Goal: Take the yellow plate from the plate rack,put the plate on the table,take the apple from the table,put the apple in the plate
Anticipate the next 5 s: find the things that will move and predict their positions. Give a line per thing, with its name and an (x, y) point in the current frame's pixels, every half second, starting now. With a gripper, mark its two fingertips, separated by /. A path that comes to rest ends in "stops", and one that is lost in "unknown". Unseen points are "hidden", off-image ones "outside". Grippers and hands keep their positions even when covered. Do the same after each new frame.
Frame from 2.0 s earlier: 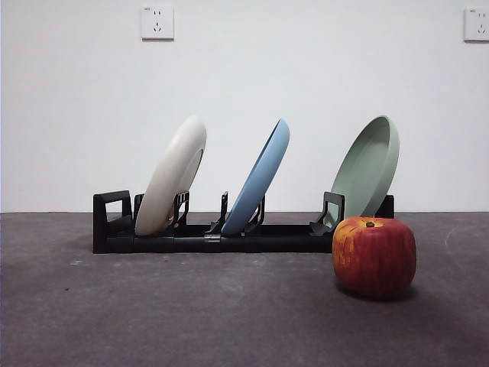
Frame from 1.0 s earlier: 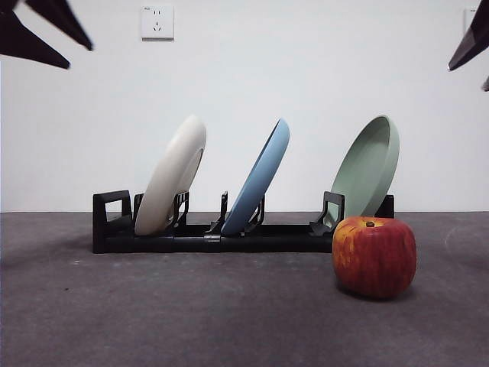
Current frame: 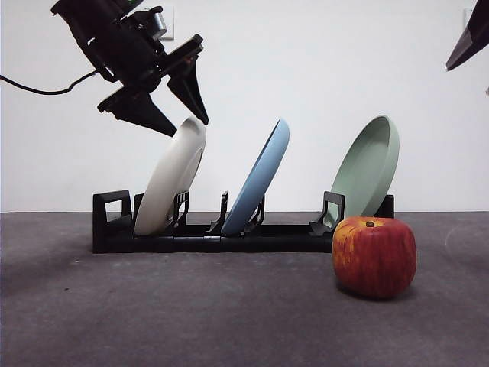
pale yellow plate: (171, 175) (174, 153) (141, 5) (145, 65) (160, 218) (167, 283) stops
red apple: (374, 258) (374, 258) (374, 258) (374, 258) (374, 258) (374, 258) (374, 258) (374, 258) (376, 257) (347, 209) (233, 118)
left gripper: (175, 135)/(207, 124) (193, 103)/(202, 106) outside (198, 21)/(204, 27) (216, 217)/(222, 226) (221, 157)/(255, 159) outside outside outside outside outside
right gripper: (447, 70)/(487, 93) (447, 70)/(487, 93) (447, 70)/(487, 93) (447, 70)/(487, 93) (447, 70)/(487, 93) (430, 38)/(468, 64) (365, 32)/(411, 59) (322, 178)/(397, 178) (326, 278)/(402, 256) (306, 229)/(368, 216) (188, 129)/(255, 138)

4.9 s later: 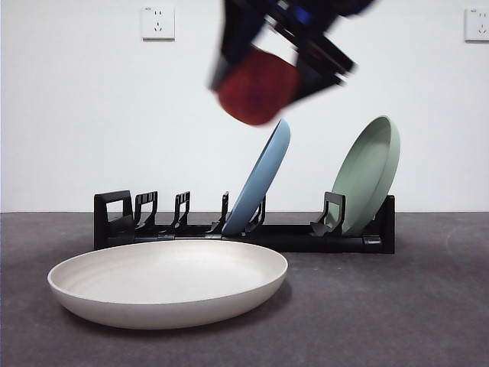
red apple: (258, 86) (174, 198) (183, 234) (185, 256) (180, 255) stops
right gripper: (212, 90)/(278, 109) (128, 224)/(200, 209) (138, 260)/(209, 241) (136, 287)/(215, 268) (125, 269)/(216, 253) (136, 133)/(217, 142) outside (380, 4)/(385, 5) (426, 40)/(430, 46) (455, 63)/(458, 72) (455, 63)/(459, 73)

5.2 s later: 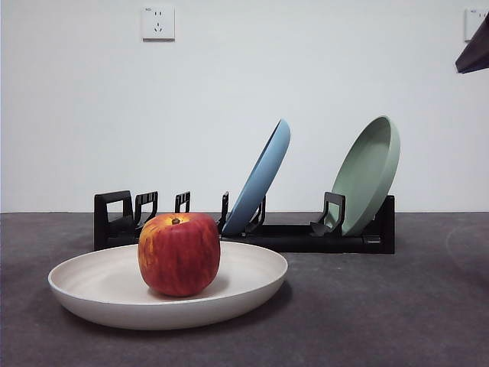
right gripper: (455, 63)/(459, 73) (455, 63)/(459, 73) (462, 63)/(466, 73) (482, 61)/(485, 70) outside outside outside outside outside outside outside

